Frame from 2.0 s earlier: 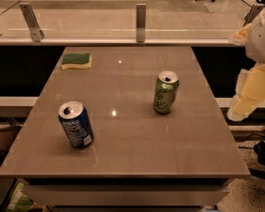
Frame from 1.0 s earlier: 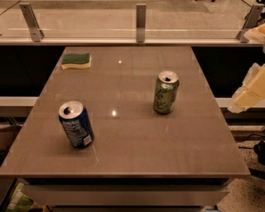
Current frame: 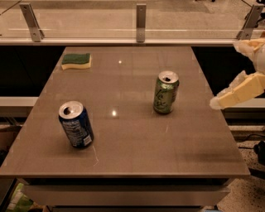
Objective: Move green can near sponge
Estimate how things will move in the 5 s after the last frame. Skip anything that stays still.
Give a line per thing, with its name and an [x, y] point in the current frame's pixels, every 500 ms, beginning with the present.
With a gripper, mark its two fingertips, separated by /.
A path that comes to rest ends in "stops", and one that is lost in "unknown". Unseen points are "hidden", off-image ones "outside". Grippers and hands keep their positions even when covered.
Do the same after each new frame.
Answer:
robot gripper: [212, 104]/[235, 44] [202, 108]/[222, 51] [195, 111]/[211, 56] [188, 111]/[201, 59] [182, 110]/[191, 59] [177, 110]/[183, 59] [173, 110]/[177, 60] [171, 111]/[173, 62] [166, 106]/[169, 65] [161, 98]/[165, 70] [159, 95]/[163, 72]

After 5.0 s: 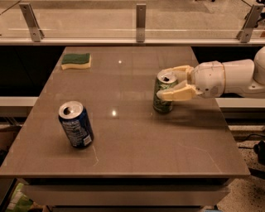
green soda can: [165, 92] [163, 91] [160, 87] [155, 80] [150, 69] [142, 57] [134, 49] [123, 47] [113, 48] [110, 48] [107, 51]
robot gripper: [159, 95]/[163, 72] [156, 94]/[161, 71] [153, 90]/[157, 67] [148, 83]/[152, 61] [142, 71]/[145, 49] [133, 59]/[137, 38] [124, 49]/[128, 30] [113, 47]/[117, 28] [103, 48]/[107, 29] [100, 48]/[104, 30] [96, 51]/[101, 33]

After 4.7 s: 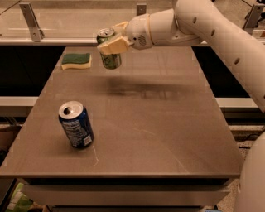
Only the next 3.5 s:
green soda can: [109, 48] [105, 52] [102, 56] [98, 58] [97, 58] stops
robot gripper: [99, 48]/[103, 31] [95, 52]/[100, 35] [92, 56]/[96, 39] [89, 58]/[93, 42] [88, 57]/[92, 41] [87, 57]/[92, 41] [88, 63]/[97, 39] [88, 69]/[103, 37]

